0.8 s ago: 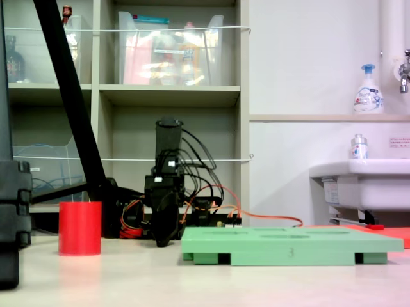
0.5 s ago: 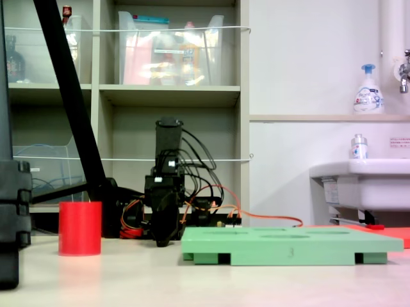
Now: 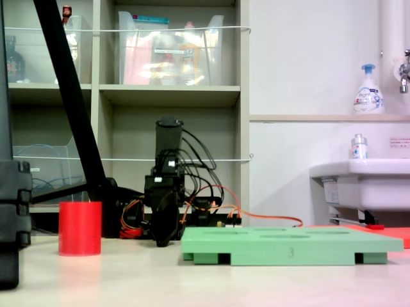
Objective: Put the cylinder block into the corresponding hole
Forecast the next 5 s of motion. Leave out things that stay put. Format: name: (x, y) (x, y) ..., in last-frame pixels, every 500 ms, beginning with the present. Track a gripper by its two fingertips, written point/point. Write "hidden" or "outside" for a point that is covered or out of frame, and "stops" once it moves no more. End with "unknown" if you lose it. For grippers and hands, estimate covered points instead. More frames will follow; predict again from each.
red cylinder block: (80, 228) (80, 228) (80, 228) (80, 228) (80, 228) (79, 229) (78, 229) (77, 229) (79, 223) (94, 192) (139, 175)
black robot gripper: (162, 245)/(163, 243) (137, 201)/(137, 199) (117, 170)/(117, 169) (110, 174)/(109, 173) (103, 196)/(100, 195) (96, 208)/(88, 206) (88, 221)/(76, 217) (83, 230)/(66, 226) (88, 222)/(64, 222) (105, 190)/(68, 195) (142, 174)/(127, 179)

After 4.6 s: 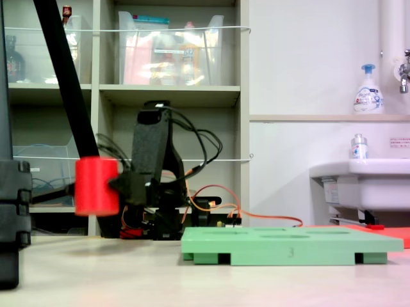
red cylinder block: (97, 186) (149, 173) (202, 160) (256, 161) (312, 185) (325, 201) (327, 215) (325, 227) stops
black robot gripper: (109, 184)/(69, 189) (150, 171)/(142, 176) (191, 159)/(215, 162) (241, 161)/(280, 163) (303, 184)/(336, 187) (315, 198)/(348, 200) (316, 210)/(349, 212) (301, 221)/(341, 218) (284, 182)/(296, 181) (234, 134)/(236, 135) (187, 207)/(188, 209)

